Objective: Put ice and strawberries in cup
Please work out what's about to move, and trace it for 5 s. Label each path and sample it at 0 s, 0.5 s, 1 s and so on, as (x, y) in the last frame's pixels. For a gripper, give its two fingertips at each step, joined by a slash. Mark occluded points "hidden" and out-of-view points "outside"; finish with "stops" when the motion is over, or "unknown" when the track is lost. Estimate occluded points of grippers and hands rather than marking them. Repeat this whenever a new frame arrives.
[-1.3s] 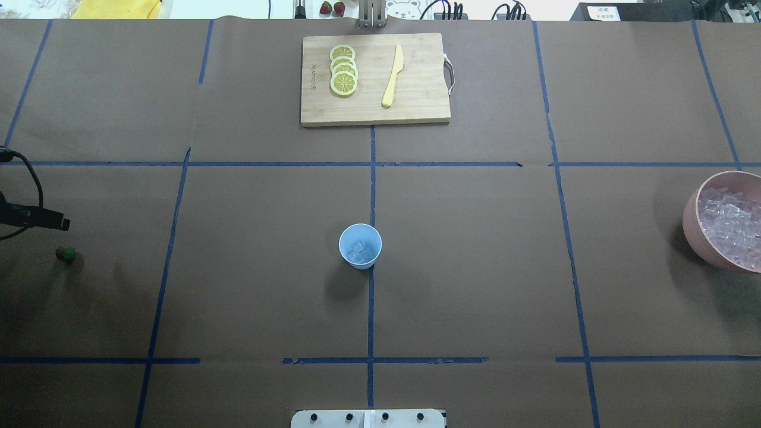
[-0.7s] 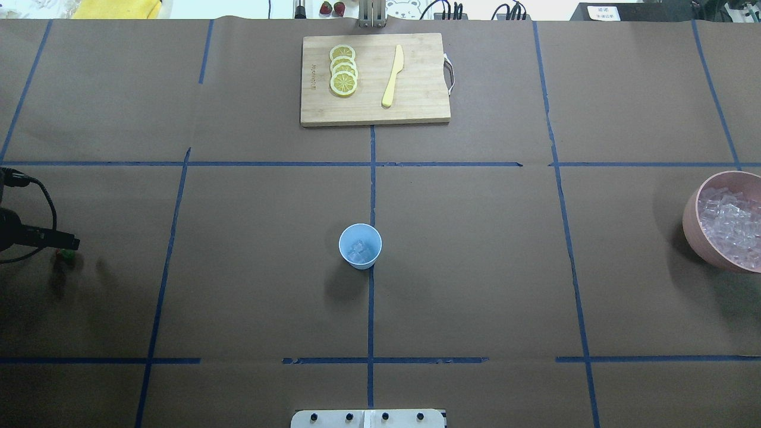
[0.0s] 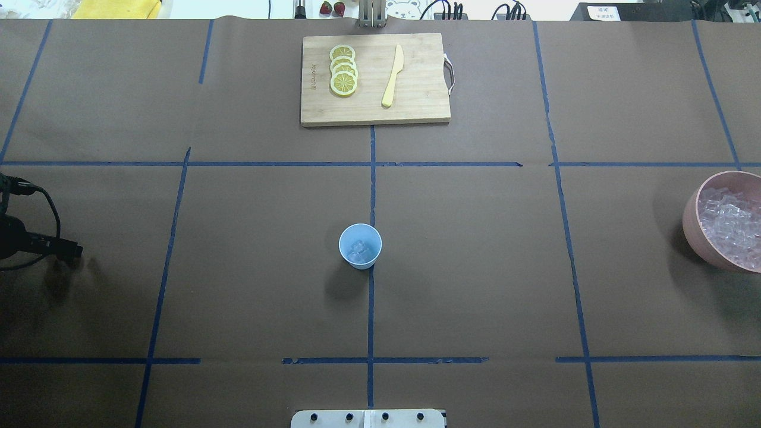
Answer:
red strawberry: (65, 254) hidden hidden hidden (141, 224) (240, 220) (319, 220) (353, 224) (362, 227) (356, 241) (354, 252)
black robot gripper: (80, 252)/(52, 250) (83, 249)/(59, 247) (87, 245)/(66, 244) (90, 242)/(73, 240) (149, 223)/(133, 222) (248, 220)/(232, 219) (328, 219)/(311, 219) (361, 222)/(344, 222) (370, 225)/(353, 225) (376, 225)/(345, 225) (373, 222)/(342, 222)

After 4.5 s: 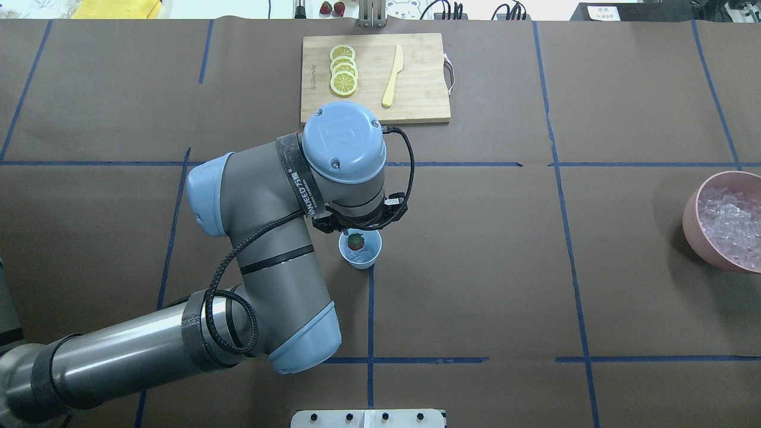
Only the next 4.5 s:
black robot gripper: (376, 225)/(345, 225) (373, 222)/(342, 222) (305, 212)/(274, 210) (195, 180)/(168, 170) (117, 155)/(93, 138) outside outside outside outside outside

